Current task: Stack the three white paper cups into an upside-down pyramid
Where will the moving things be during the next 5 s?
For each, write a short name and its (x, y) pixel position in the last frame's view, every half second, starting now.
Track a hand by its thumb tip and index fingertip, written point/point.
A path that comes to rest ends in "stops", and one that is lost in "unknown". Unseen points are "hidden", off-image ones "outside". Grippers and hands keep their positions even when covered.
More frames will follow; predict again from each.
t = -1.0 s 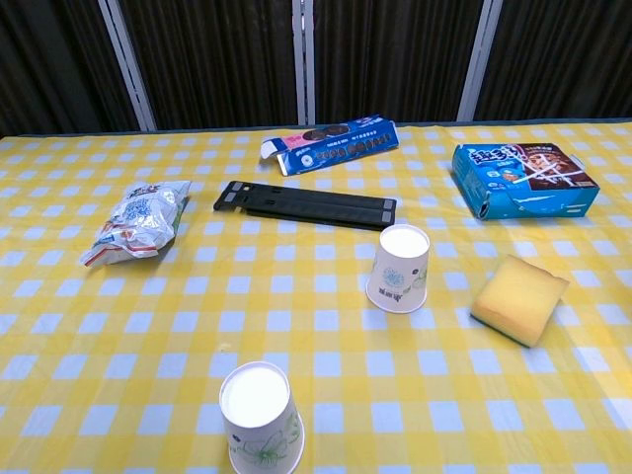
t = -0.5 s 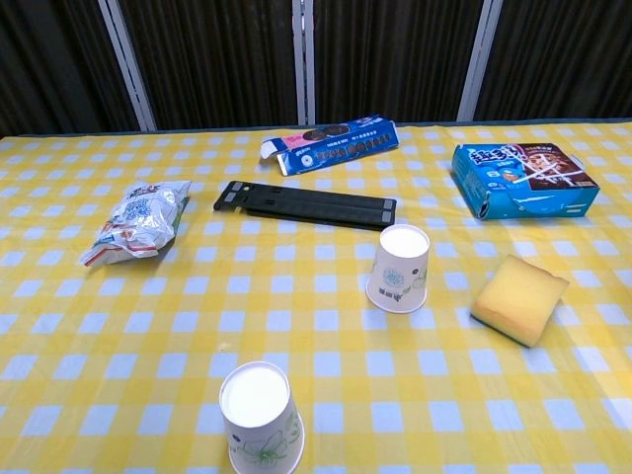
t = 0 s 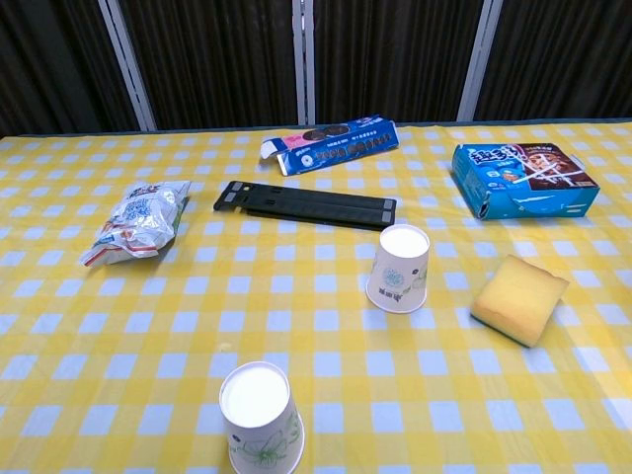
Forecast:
white paper cup with green flower: (262, 419) (262, 419) (262, 419) (262, 419) (261, 420) (242, 410) (248, 299) (310, 260) (349, 255) (350, 262) (351, 264)
white paper cup with round blue emblem: (399, 269) (399, 269) (399, 269) (399, 269) (399, 269) (399, 269) (399, 269) (403, 268) (411, 268) stops
left robot hand: outside (37, 323)/(124, 208) (128, 365)/(220, 273) (188, 402)/(270, 330) (211, 428)/(275, 370) (204, 408)/(252, 359) (216, 298)/(252, 255) (285, 259)/(313, 217) (301, 248)/(330, 189) (235, 239)/(281, 141) outside

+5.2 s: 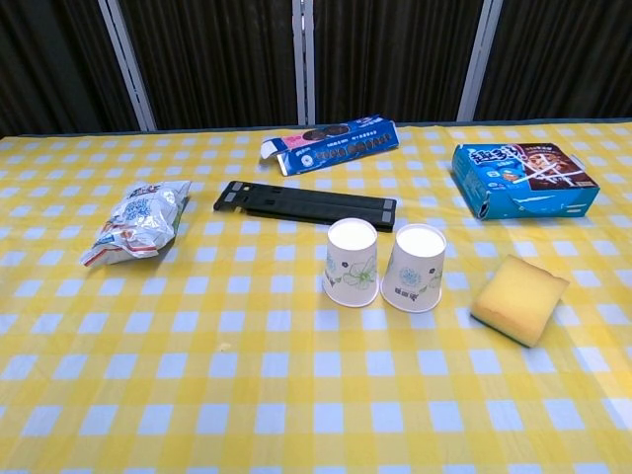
white paper cup with blue flower: hidden hidden hidden hidden hidden (568, 221) (442, 163) (369, 194) (383, 191) (400, 206) (393, 205)
right robot hand: outside (630, 351)/(620, 260) (630, 370)/(630, 291) outside outside (589, 221)/(568, 181) (461, 160)/(435, 123) (383, 192)/(360, 156) (396, 189)/(373, 152) (413, 205)/(387, 170) (418, 204)/(378, 149)

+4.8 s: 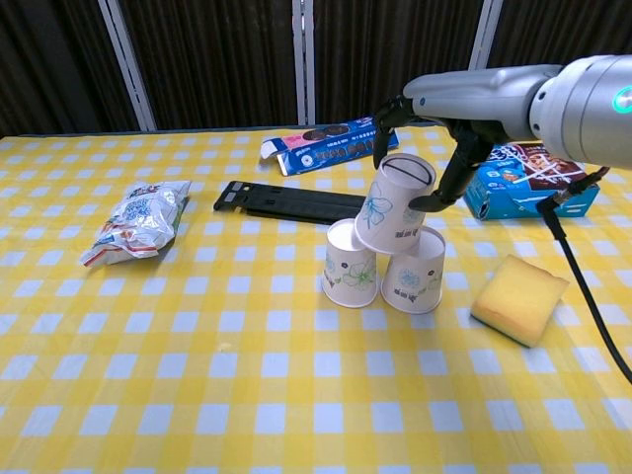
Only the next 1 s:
right robot hand: (409, 204)/(378, 167) (436, 204)/(378, 113) (598, 197)/(540, 76)

